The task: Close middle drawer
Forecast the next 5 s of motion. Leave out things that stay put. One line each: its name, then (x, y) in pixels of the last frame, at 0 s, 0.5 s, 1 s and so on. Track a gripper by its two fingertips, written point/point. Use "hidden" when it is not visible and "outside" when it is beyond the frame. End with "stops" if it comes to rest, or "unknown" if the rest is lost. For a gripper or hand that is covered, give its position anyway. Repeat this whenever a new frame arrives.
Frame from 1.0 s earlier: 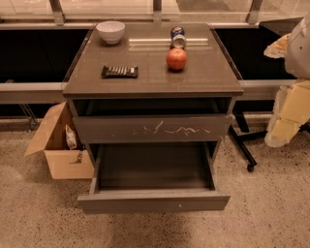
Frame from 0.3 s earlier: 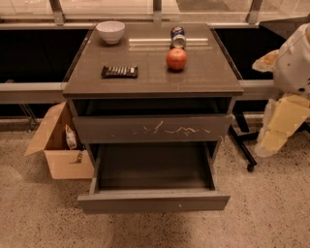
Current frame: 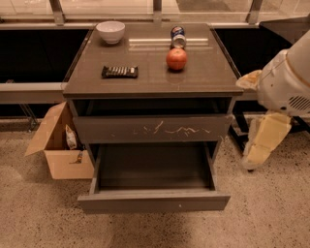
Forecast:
robot gripper: (236, 84)/(248, 168) (227, 95)/(239, 176) (213, 117)/(229, 193) (197, 145)/(219, 215) (182, 172)/(208, 237) (173, 203)/(186, 238) (172, 220)/(178, 234) (174, 227)/(177, 230) (177, 229)/(180, 233) (178, 216)/(181, 220) (179, 209)/(182, 213)

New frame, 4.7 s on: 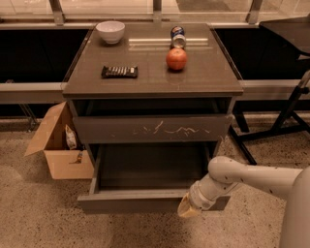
grey middle drawer: (154, 176) (154, 174) (154, 172) (154, 170) (153, 168) (153, 166) (153, 164) (153, 162) (153, 162) (153, 160) (153, 154)
robot gripper: (178, 212)/(181, 216) (180, 208)/(182, 212) (181, 204)/(184, 208) (182, 202)/(185, 206) (184, 197)/(186, 201) (184, 194)/(187, 197) (184, 191)/(186, 195) (184, 189)/(186, 193) (184, 184)/(187, 198) (185, 175)/(191, 207) (188, 165)/(196, 205)

